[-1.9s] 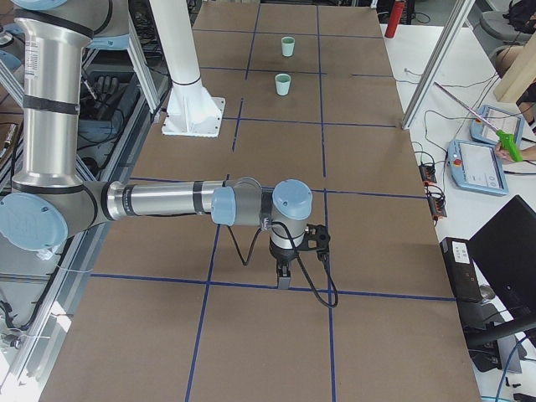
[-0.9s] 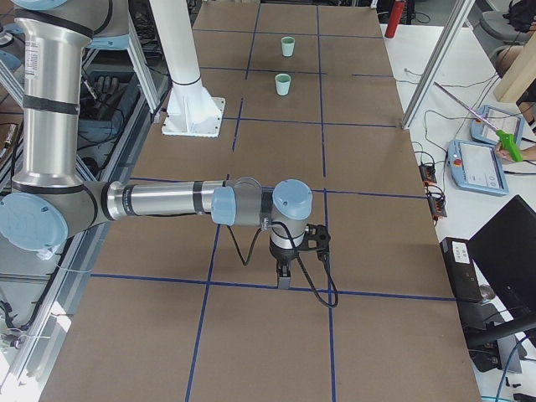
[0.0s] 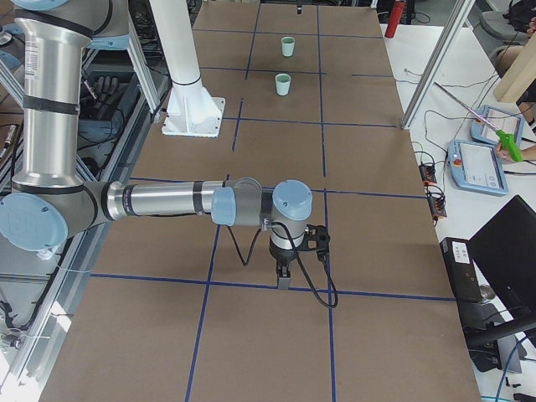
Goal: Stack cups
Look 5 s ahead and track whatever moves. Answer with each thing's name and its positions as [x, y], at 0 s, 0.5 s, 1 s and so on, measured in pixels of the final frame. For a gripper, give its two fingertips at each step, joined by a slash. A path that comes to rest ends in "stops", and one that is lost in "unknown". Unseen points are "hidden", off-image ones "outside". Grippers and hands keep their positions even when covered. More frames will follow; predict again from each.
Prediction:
pale green cup: [287, 46] [287, 46] [287, 46] [287, 46] [287, 46] [287, 45] [288, 36] [288, 33] [286, 44] [287, 55] [287, 63]
right gripper: [299, 13]/[299, 10] [296, 23]/[296, 19] [292, 33]/[292, 29] [289, 42]/[289, 38] [288, 42]/[288, 39] [288, 40]/[288, 39] [289, 30]/[289, 29] [288, 27]/[288, 25] [286, 38]/[286, 37] [287, 50]/[287, 47] [287, 58]/[287, 55]

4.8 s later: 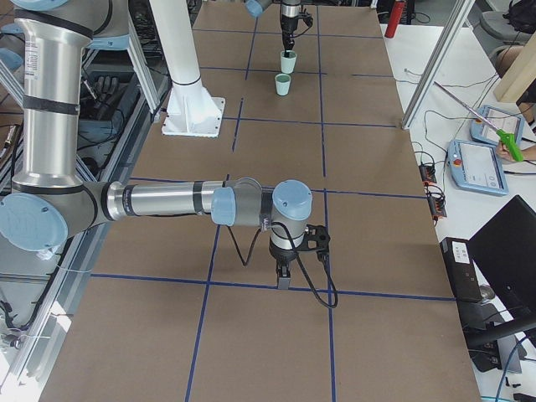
pale green cup: [288, 62] [286, 65] [284, 68] [283, 72] [283, 76] [283, 80] stops
right gripper: [287, 57]/[287, 54] [286, 60]/[286, 58] [284, 63]/[284, 61] [286, 60]/[286, 58] [296, 46]/[296, 44] [306, 33]/[306, 30] [310, 22]/[310, 18] outside outside outside outside

